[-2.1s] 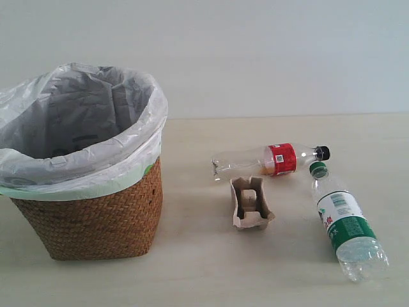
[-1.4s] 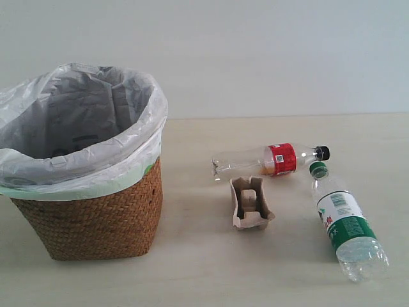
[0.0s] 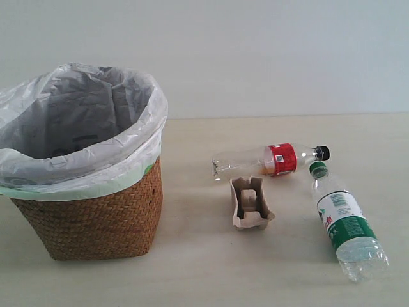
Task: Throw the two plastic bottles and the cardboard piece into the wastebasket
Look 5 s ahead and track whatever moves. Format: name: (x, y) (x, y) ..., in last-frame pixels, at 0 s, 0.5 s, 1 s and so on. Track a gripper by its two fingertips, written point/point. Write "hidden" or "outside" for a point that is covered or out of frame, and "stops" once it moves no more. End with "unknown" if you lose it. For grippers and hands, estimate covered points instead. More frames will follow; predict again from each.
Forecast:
green-label plastic bottle: (347, 222) (347, 222) (347, 222) (339, 223) (331, 224) (340, 197) (376, 128) (393, 72) (276, 106) (159, 140) (89, 160)
robot's right gripper: outside (375, 126)/outside (330, 192)/(396, 190) (319, 221)/(379, 216) (309, 224)/(336, 214) (310, 211)/(339, 202) (389, 95)/outside (379, 92)/outside outside outside/(178, 35) (293, 136)/(363, 137)

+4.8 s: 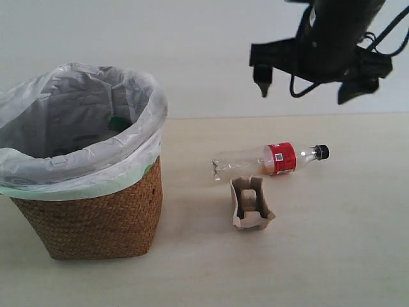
red-label plastic bottle: (269, 161) (269, 161) (268, 159) (260, 147) (264, 138) (267, 134) (263, 135) (272, 129) (309, 58) (364, 12) (384, 27)
robot's right gripper: (263, 93)/(332, 99) (263, 145)/(322, 152) (245, 161)/(295, 175) (238, 149)/(285, 169) (232, 151)/(277, 168) (283, 149)/(334, 136) (267, 166)/(309, 149) (283, 166)/(298, 160) (320, 94)/(339, 87) (391, 53)/outside outside

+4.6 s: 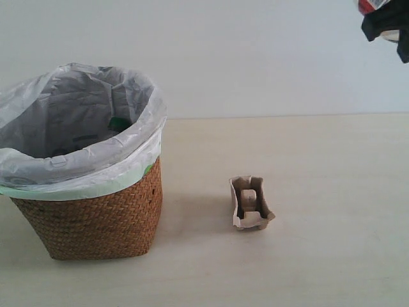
red-label plastic bottle: (376, 5) (386, 32) (146, 68) (53, 131) (57, 164) stops
brown cardboard piece: (251, 203) (251, 203) (251, 203) (251, 203) (251, 203) (251, 203) (251, 203) (252, 202) (284, 148) (337, 57) (51, 107)
robot's right gripper: (405, 55)/outside (397, 92)/outside outside/(129, 31) (101, 84)/(175, 91) (180, 102)/(228, 93) (252, 182)/(297, 172) (229, 211)/(268, 204) (233, 211)/(264, 204) (248, 178)/(264, 173) (320, 50)/(342, 43) outside/(152, 12)

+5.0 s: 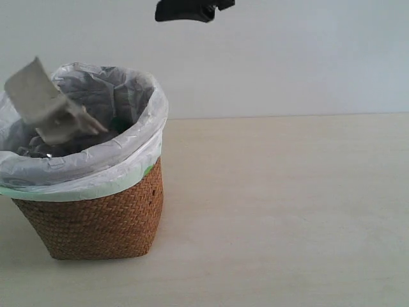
brown cardboard piece: (51, 107) (78, 147) stops
robot's right gripper: outside/(152, 12) (145, 64)/(159, 69) (229, 132)/(229, 132) (309, 101)/(310, 101) outside outside outside outside outside outside outside

